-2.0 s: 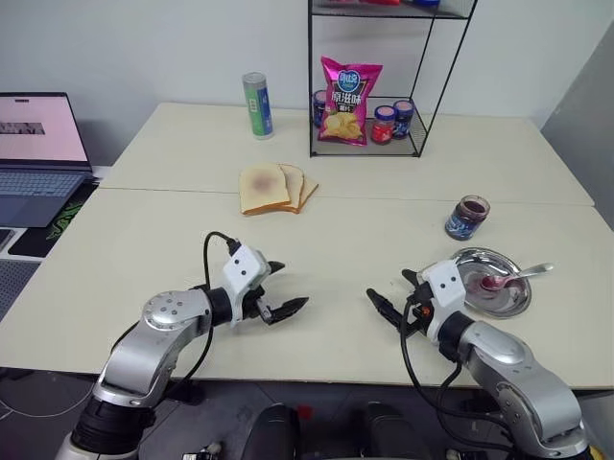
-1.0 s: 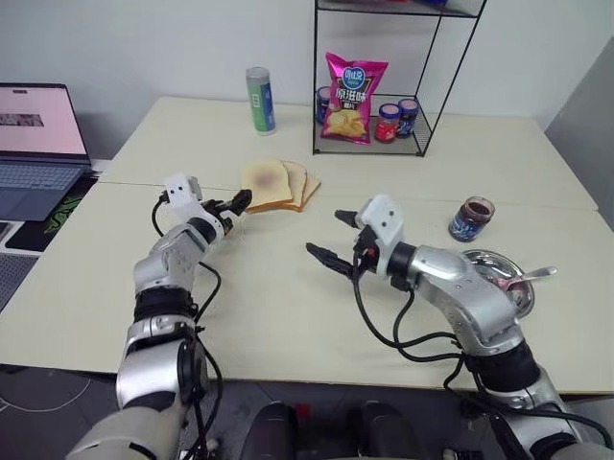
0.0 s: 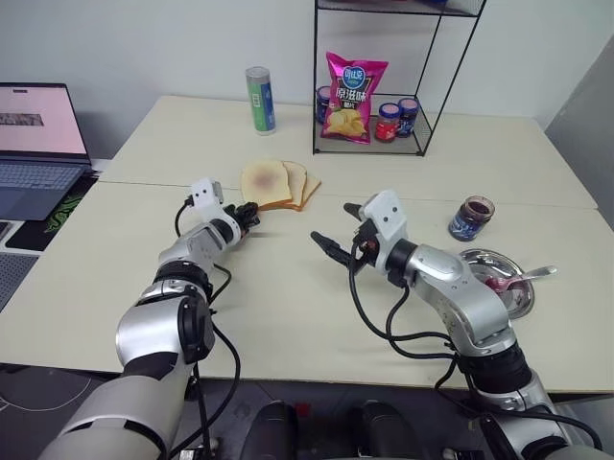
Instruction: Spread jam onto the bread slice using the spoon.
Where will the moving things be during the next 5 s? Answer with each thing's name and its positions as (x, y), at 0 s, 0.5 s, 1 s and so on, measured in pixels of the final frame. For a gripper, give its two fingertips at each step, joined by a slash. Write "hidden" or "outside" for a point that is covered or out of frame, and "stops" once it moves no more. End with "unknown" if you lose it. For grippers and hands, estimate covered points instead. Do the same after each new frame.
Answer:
toasted bread slice: (265, 186) (278, 184) (327, 217) (352, 266) (369, 264) stops
metal spoon: (514, 276) (514, 276) (514, 276) (514, 276) (514, 276) (514, 276) (514, 276) (514, 276) (514, 276) (516, 265) (522, 215)
left gripper: (256, 209)/(256, 204) (265, 202)/(265, 198) (308, 224)/(310, 222) (328, 277)/(329, 280) (338, 276)/(342, 282) (329, 260)/(342, 287) (399, 233)/(406, 284) (409, 227)/(416, 278) (405, 226)/(414, 276) (403, 224)/(413, 274) (396, 213)/(411, 258)
right gripper: (343, 206)/(311, 233) (357, 215)/(324, 241) (402, 241)/(368, 266) (415, 270)/(380, 296) (419, 267)/(382, 290) (473, 271)/(437, 278) (565, 271)/(550, 247) (543, 271)/(532, 253) (537, 271)/(523, 246) (532, 259)/(529, 247) (539, 205)/(536, 191)

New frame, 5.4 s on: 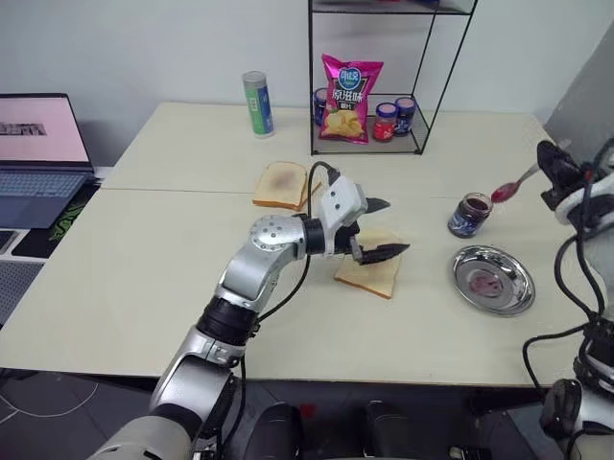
metal spoon: (527, 174) (506, 172) (489, 182) (489, 183) (488, 190) (494, 191) (500, 192) (503, 193) (503, 193) (504, 190) (472, 185)
left gripper: (390, 204)/(410, 245) (395, 191)/(419, 230) (399, 195)/(423, 236) (400, 197)/(424, 238) (399, 198)/(422, 240) (399, 199)/(421, 241) (398, 200)/(420, 241) (399, 195)/(420, 238) (398, 194)/(419, 235) (397, 193)/(418, 234) (365, 215)/(385, 256)
right gripper: (544, 161)/(542, 146) (518, 156)/(516, 143) (499, 166)/(495, 155) (500, 169)/(496, 157) (499, 180)/(492, 170) (507, 182)/(504, 171) (515, 183)/(515, 172) (518, 186)/(521, 174) (519, 187)/(523, 176) (520, 185)/(524, 174) (491, 177)/(492, 165)

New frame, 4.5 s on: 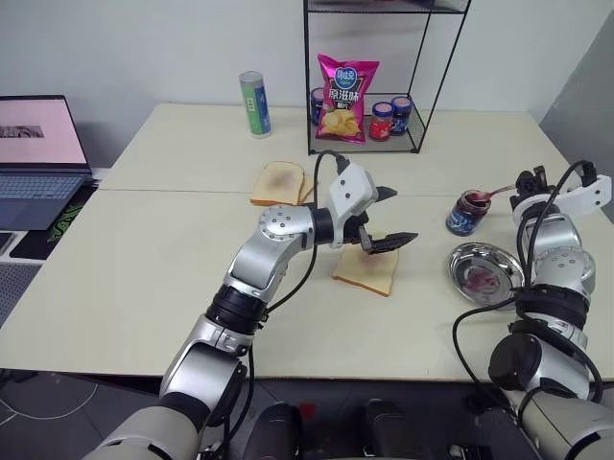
metal spoon: (504, 190) (472, 185) (441, 180) (395, 202) (385, 216) (375, 230) (374, 231) (375, 229) (375, 231) (379, 230) (384, 229)
left gripper: (397, 193)/(418, 234) (365, 215)/(385, 256) (332, 238)/(351, 279) (308, 257)/(330, 296) (311, 259)/(335, 299) (314, 261)/(341, 301) stops
right gripper: (520, 185)/(524, 174) (491, 177)/(492, 165) (462, 169)/(461, 155) (411, 187)/(407, 173) (394, 199)/(389, 187) (378, 211)/(371, 202) (377, 211)/(369, 203) (380, 210)/(372, 200) (385, 213)/(378, 203) (391, 215)/(386, 203) (398, 217)/(393, 204)

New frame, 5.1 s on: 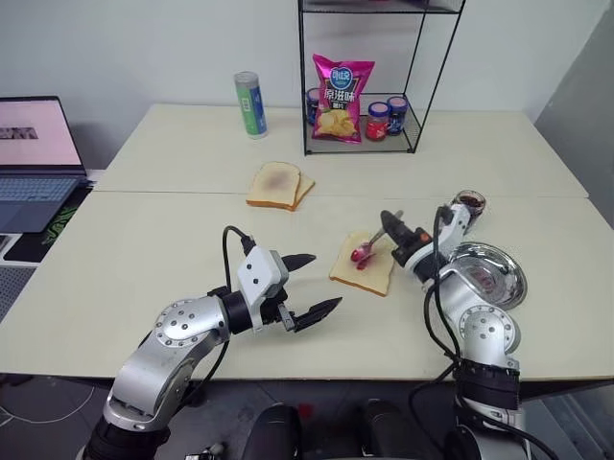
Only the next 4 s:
metal spoon: (374, 239) (389, 232) (398, 224) (400, 229) (401, 233) (424, 227) (456, 246) (487, 265) (498, 272)
left gripper: (317, 257)/(342, 297) (318, 256)/(344, 297) (319, 256)/(345, 297) (321, 255)/(347, 296) (323, 254)/(348, 295) (346, 243)/(365, 287) (380, 239)/(394, 283) (413, 234)/(423, 279) (429, 233)/(436, 279)
right gripper: (387, 225)/(383, 213) (401, 219)/(398, 206) (410, 212)/(408, 198) (412, 216)/(410, 202) (414, 220)/(413, 206) (440, 215)/(439, 200) (474, 237)/(475, 220) (508, 259)/(512, 240) (520, 267)/(526, 247)

